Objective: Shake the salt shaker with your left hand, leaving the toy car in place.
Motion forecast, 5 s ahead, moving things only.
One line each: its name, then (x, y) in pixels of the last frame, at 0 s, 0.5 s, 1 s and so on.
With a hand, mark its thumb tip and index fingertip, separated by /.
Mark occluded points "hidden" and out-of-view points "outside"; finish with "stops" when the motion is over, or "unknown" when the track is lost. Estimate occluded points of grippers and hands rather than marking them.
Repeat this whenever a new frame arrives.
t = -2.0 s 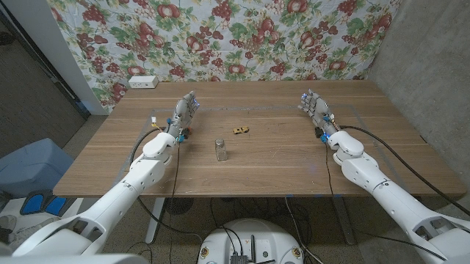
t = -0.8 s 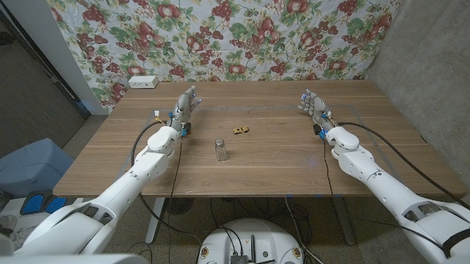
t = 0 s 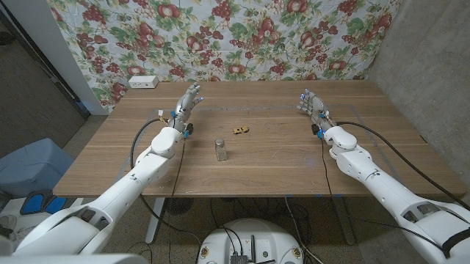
left robot hand: (203, 98)/(198, 84) (205, 98)/(201, 84) (207, 101)/(203, 85) (210, 104)/(206, 88) (212, 108)/(209, 91) (214, 112)/(211, 95) (215, 116)/(213, 98) (216, 119)/(214, 101) (217, 120)/(214, 105) (219, 120)/(214, 109) (221, 125)/(215, 114)

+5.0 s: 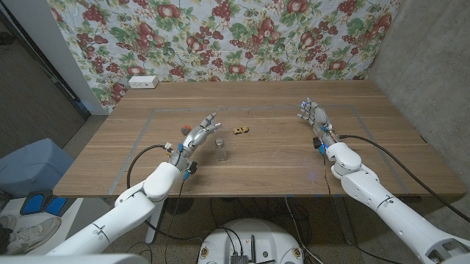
left robot hand: (221, 125)/(215, 114) (223, 131)/(217, 118) (226, 137)/(219, 123) (226, 142)/(219, 127) (222, 147)/(214, 130) (222, 150)/(217, 133) (224, 153)/(222, 137) (223, 151)/(223, 139) (223, 152)/(223, 140) (222, 151)/(221, 139) (220, 150)/(219, 138)

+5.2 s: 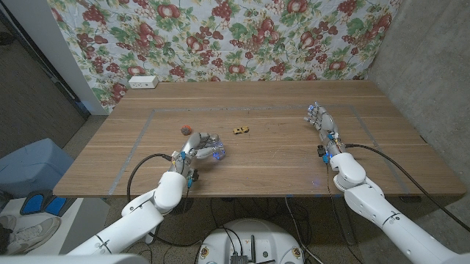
glass salt shaker: (217, 148) (216, 144) (212, 139) (208, 133) (204, 126) (201, 124) (199, 121) (195, 114) (193, 107) (195, 107) (201, 114)
left robot hand: (220, 150)/(218, 138) (217, 145)/(216, 133) (214, 140)/(211, 129) (211, 133)/(206, 122) (209, 126)/(202, 116) (207, 123)/(199, 114) (204, 120)/(196, 111) (200, 113)/(192, 104) (198, 105)/(188, 97) (200, 105)/(192, 96) (206, 112)/(198, 103)

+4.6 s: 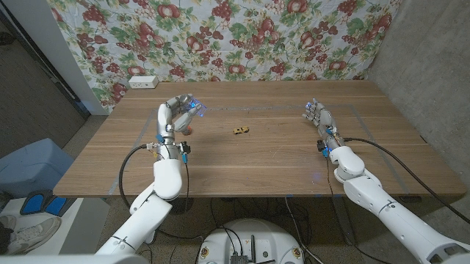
glass salt shaker: (196, 107) (202, 115) (206, 121) (205, 121) (202, 116) (199, 111) (195, 106) (199, 111) (203, 116) (204, 118) (205, 121)
left robot hand: (201, 106)/(192, 96) (208, 114)/(200, 104) (211, 120)/(204, 110) (211, 119)/(203, 109) (208, 115)/(200, 105) (204, 109)/(196, 100) (201, 104)/(192, 95) (204, 109)/(196, 100) (208, 114)/(200, 105) (209, 116)/(201, 107) (210, 118)/(203, 108)

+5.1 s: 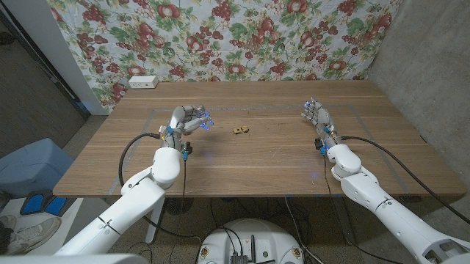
glass salt shaker: (206, 121) (198, 113) (190, 106) (196, 110) (205, 115) (209, 121) (207, 117) (199, 109) (194, 107) (196, 110) (200, 115)
left robot hand: (211, 119)/(203, 109) (203, 111)/(195, 102) (196, 104)/(187, 96) (202, 107)/(193, 99) (210, 113)/(202, 104) (215, 119)/(209, 109) (212, 114)/(205, 105) (204, 107)/(195, 98) (199, 105)/(189, 97) (201, 108)/(192, 100) (206, 113)/(198, 104)

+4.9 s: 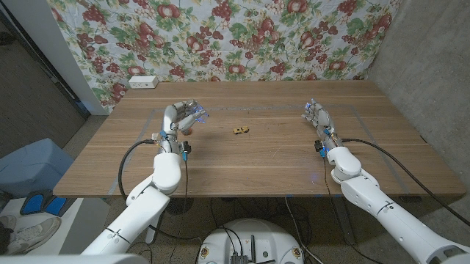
glass salt shaker: (199, 114) (205, 122) (206, 122) (199, 114) (192, 107) (190, 105) (198, 110) (205, 118) (206, 117) (204, 114) (198, 109)
left robot hand: (205, 111)/(196, 103) (210, 121)/(203, 110) (211, 121)/(205, 111) (204, 112)/(196, 103) (198, 105)/(188, 97) (196, 103)/(186, 95) (203, 108)/(194, 99) (210, 116)/(203, 106) (211, 115)/(204, 105) (210, 112)/(202, 102) (204, 107)/(195, 97)

